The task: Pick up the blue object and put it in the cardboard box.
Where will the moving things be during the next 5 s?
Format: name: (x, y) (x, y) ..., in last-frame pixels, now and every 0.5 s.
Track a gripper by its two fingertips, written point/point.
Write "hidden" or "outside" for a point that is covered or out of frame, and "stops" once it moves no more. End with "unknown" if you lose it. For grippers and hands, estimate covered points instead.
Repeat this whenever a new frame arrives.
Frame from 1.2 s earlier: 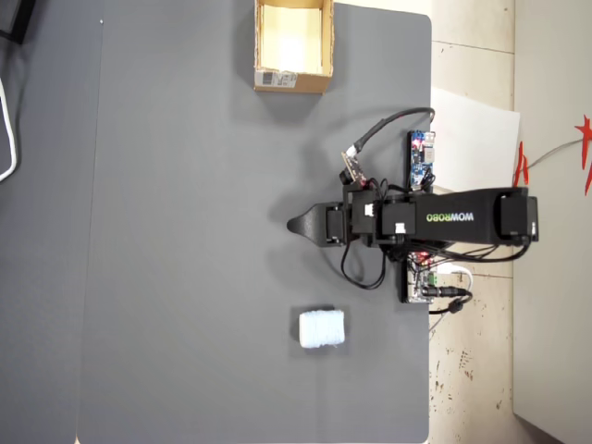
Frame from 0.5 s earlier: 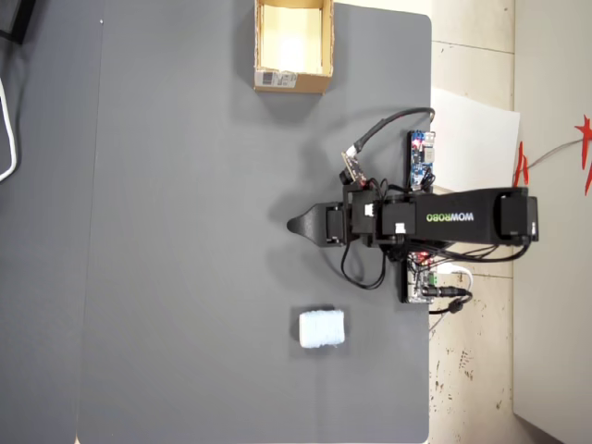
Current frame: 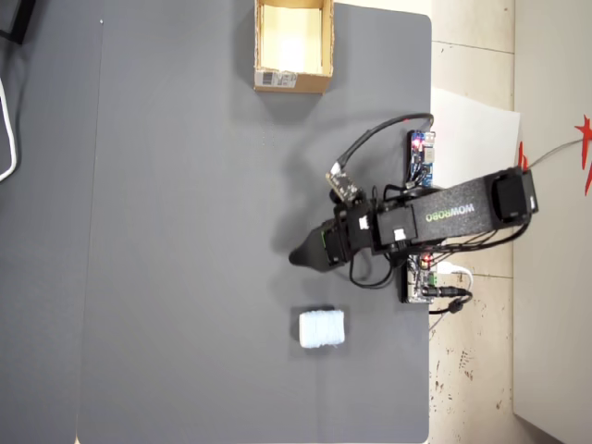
light blue yarn spool: (322, 328) (322, 328) (322, 328) (319, 326) (312, 322) (294, 311) (259, 275) (265, 127) (284, 44) (285, 23) (281, 15)
black robot gripper: (290, 258)/(293, 258) (305, 293)/(307, 279) (320, 327)/(320, 300) (322, 343)/(322, 308) (313, 343)/(315, 307) (291, 329)/(299, 298) (249, 287)/(264, 272) (257, 116)/(270, 130) (280, 23)/(287, 56) (292, 7)/(295, 53) (270, 0)/(280, 40)

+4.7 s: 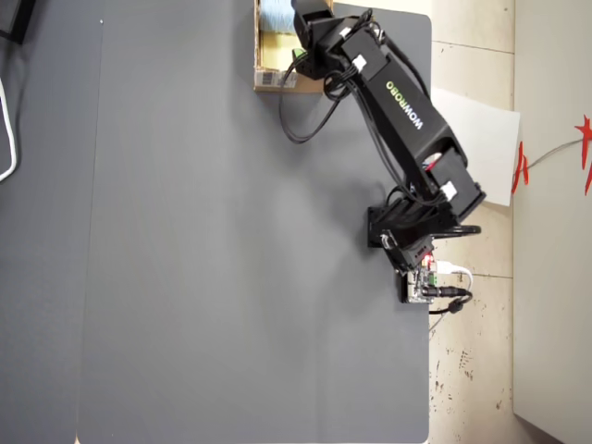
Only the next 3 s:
black robot gripper: (294, 2)/(295, 54) (258, 29)/(270, 58) (247, 158)/(252, 162) (272, 217)/(276, 218) (281, 223)/(285, 223) (287, 226)/(290, 226) (287, 226)/(290, 226)

